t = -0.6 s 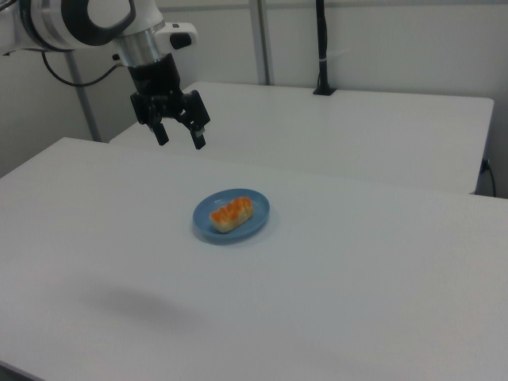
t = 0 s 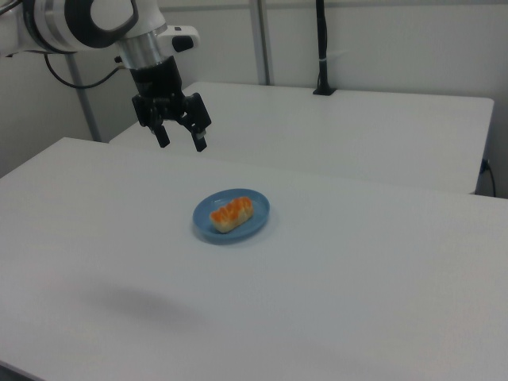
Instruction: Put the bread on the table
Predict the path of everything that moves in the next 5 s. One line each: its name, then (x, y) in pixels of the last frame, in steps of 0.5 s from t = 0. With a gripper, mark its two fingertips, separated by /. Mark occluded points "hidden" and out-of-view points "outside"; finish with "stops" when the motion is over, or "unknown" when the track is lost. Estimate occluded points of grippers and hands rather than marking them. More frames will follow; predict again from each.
golden bread roll: (232, 214) (232, 214) (232, 214) (232, 214) (232, 214) (225, 211) (209, 203) (193, 196) (167, 197) (133, 210) (133, 214)
gripper: (202, 149)/(168, 146) (204, 150)/(170, 147) (217, 163)/(184, 160) (240, 176)/(212, 169) (239, 197)/(217, 185) (239, 212)/(219, 198) (236, 217)/(219, 208) (229, 203)/(216, 197) (162, 192)/(147, 189) (138, 214)/(124, 210) (143, 219)/(123, 214)

